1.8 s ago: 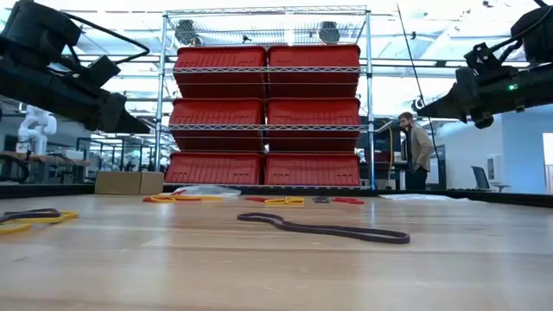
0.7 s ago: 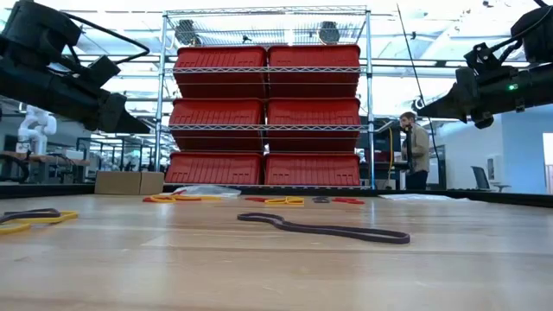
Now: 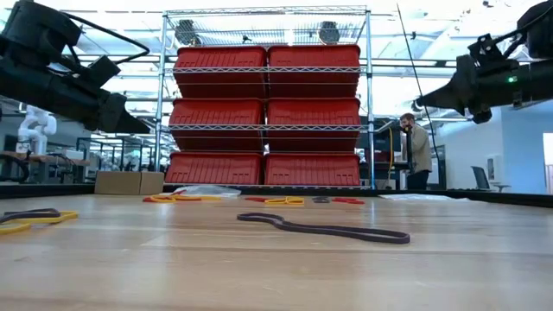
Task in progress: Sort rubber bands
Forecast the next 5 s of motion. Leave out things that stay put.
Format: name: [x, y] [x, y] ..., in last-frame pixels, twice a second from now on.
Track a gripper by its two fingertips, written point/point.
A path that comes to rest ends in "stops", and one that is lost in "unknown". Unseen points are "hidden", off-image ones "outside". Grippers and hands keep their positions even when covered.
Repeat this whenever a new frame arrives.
clear plastic zip bag: [422, 198] [422, 198] [422, 198] [422, 198] [423, 198] [425, 198] [420, 191] [413, 183] [360, 155] [304, 129] [289, 133]
robot's left gripper: [150, 133]/[150, 133] [150, 133]/[150, 133] [150, 133]/[150, 133] [155, 128]/[155, 128] [156, 128]/[156, 128] [156, 128]/[157, 128] [157, 125]/[158, 125] [165, 112]/[165, 112] [173, 88]/[171, 78] [216, 58]/[214, 50] [252, 75]/[253, 69]
robot's right gripper: [415, 101]/[415, 101] [410, 81]/[410, 81] [413, 151]/[415, 150] [422, 193]/[424, 185] [423, 200]/[422, 193] [428, 205]/[428, 197] [421, 204]/[421, 204] [395, 171]/[395, 171] [350, 93]/[350, 93] [306, 77]/[306, 77] [293, 87]/[293, 87]

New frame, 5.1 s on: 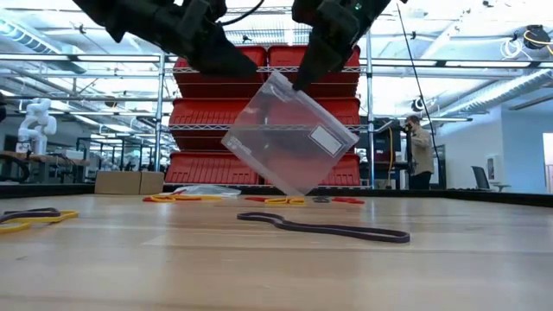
clear plastic zip bag: [289, 135] [282, 135] [281, 133] [283, 135] [283, 136] [284, 136] [281, 133] [277, 130] [276, 131] [275, 131] [269, 131]
robot's left gripper: [255, 77]/[256, 71] [264, 85]/[265, 79] [266, 80]/[266, 80] [263, 85]/[263, 85] [264, 83]/[264, 83] [264, 84]/[264, 84] [262, 81]/[262, 81] [260, 72]/[260, 72] stops
robot's right gripper: [291, 87]/[291, 87] [285, 87]/[285, 87] [285, 87]/[285, 87] [286, 71]/[287, 75] [270, 85]/[271, 90] [273, 92]/[273, 93] [290, 106]/[290, 106] [316, 120]/[316, 121] [329, 126]/[329, 127] [339, 130]/[339, 131] [342, 121]/[342, 123]

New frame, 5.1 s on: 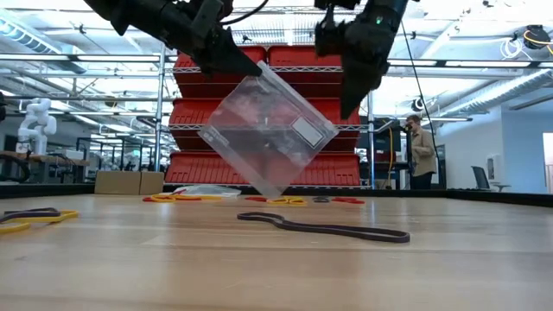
clear plastic zip bag: [268, 130] [269, 130] [269, 131] [270, 131] [269, 131] [270, 130] [255, 123] [260, 129] [267, 126] [260, 108] [267, 99]
robot's left gripper: [258, 73]/[258, 73] [258, 73]/[258, 73] [258, 73]/[258, 73] [258, 74]/[258, 74] [258, 74]/[258, 74] [257, 75]/[257, 75] [258, 69]/[258, 69] [265, 89]/[265, 89] [279, 74]/[279, 74] [281, 48]/[281, 48] [278, 44]/[278, 44]
robot's right gripper: [343, 111]/[343, 114] [312, 96]/[312, 96] [295, 91]/[295, 91] [294, 88]/[294, 88] [293, 92]/[293, 92] [273, 92]/[273, 92] [268, 110]/[268, 110] [255, 108]/[255, 108] [258, 117]/[259, 117] [241, 87]/[249, 100] [276, 71]/[282, 89]

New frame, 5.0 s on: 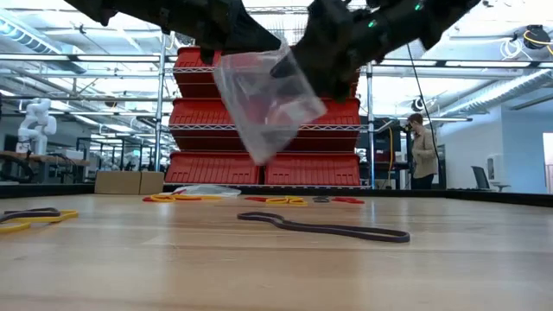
clear plastic zip bag: [267, 99] [292, 117] [279, 127] [262, 119] [256, 113] [255, 111] [257, 111] [268, 102] [277, 92] [279, 88] [282, 85]
black rubber band: [323, 229] [323, 229] [323, 229] [323, 229] [323, 229] [321, 225] [330, 177] [300, 45] [297, 12] [297, 22] [302, 47]
robot's left gripper: [278, 44]/[278, 44] [280, 62]/[280, 62] [266, 64]/[266, 64] [254, 48]/[254, 48] [249, 40]/[249, 40] [248, 39]/[248, 39] [250, 40]/[250, 40] [254, 34]/[254, 34] [259, 20]/[259, 20] [261, 14]/[261, 14] [261, 12]/[261, 12]
robot's right gripper: [276, 71]/[282, 89] [303, 54]/[306, 72] [334, 47]/[332, 71] [296, 141]/[308, 157] [267, 219]/[291, 215] [299, 255]/[301, 253] [310, 131]/[310, 131] [303, 7]/[303, 7] outside outside [297, 31]/[297, 31]

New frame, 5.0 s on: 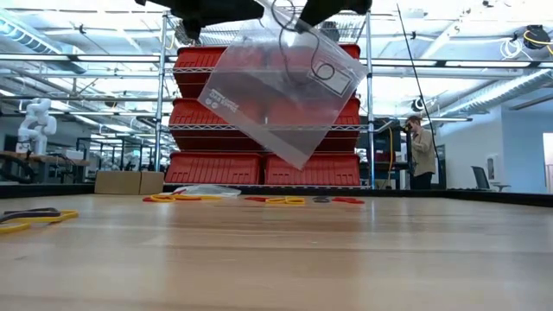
clear plastic zip bag: [282, 85] [280, 81] [263, 115] [245, 119] [219, 110] [219, 110] [219, 112] [219, 112] [226, 107] [230, 105] [230, 105]
black rubber band: [302, 47] [289, 79] [259, 134] [245, 133] [226, 131] [226, 131] [224, 134] [225, 135] [230, 132] stops
black rubber band: [321, 200] [321, 200] [321, 200] [321, 200] [321, 200] [321, 200] [316, 176] [316, 105] [294, 48] [281, 24] [276, 20]
robot's left gripper: [261, 12]/[261, 12] [262, 9]/[262, 9] [253, 52]/[253, 52] [230, 55]/[230, 55] [206, 52]/[206, 52] [206, 53]/[206, 53] [206, 53]/[206, 53] [207, 53]/[207, 53] [208, 47]/[208, 47] [209, 41]/[209, 41] [209, 41]/[209, 41]
robot's right gripper: [297, 31]/[297, 31] [292, 42]/[293, 48] [314, 24]/[314, 35] [329, 129]/[337, 132] [316, 168]/[326, 170] [312, 203]/[322, 203] [314, 188]/[314, 188] [312, 77]/[312, 77] [289, 7]/[289, 7] [270, 4]/[270, 4] outside

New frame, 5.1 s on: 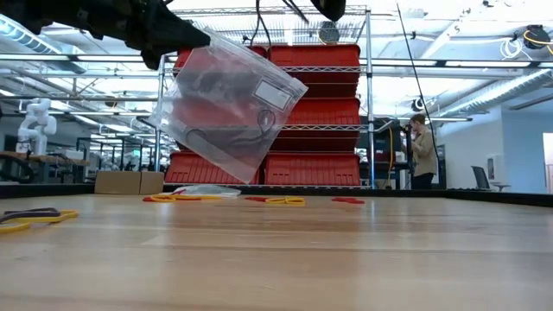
clear plastic zip bag: [230, 105] [233, 92] [234, 91] [235, 92] [233, 95] [224, 103] [215, 110] [207, 117] [205, 120] stops
black rubber band: [232, 130] [238, 119] [237, 119] [234, 121] [230, 125] [222, 134] [214, 143] [207, 151] [204, 154] stops
black rubber band: [275, 19] [268, 31] [258, 63] [248, 101] [238, 133] [229, 142] [221, 152] [213, 160] [210, 163] stops
robot's left gripper: [209, 42]/[209, 42] [208, 26]/[208, 26] [217, 23]/[217, 23] [221, 21]/[221, 21] [222, 19]/[222, 19] [220, 40]/[220, 40] [205, 57]/[205, 57] [187, 43]/[187, 43] [185, 48]/[185, 48] stops
robot's right gripper: outside [267, 5]/[267, 5] [258, 29]/[258, 29] [252, 33]/[252, 33] [245, 37]/[249, 53] [285, 8]/[287, 23] [227, 21]/[231, 41] [90, 79]/[103, 89] [53, 173]/[79, 176] [50, 172]/[74, 178] [50, 191]/[72, 194]

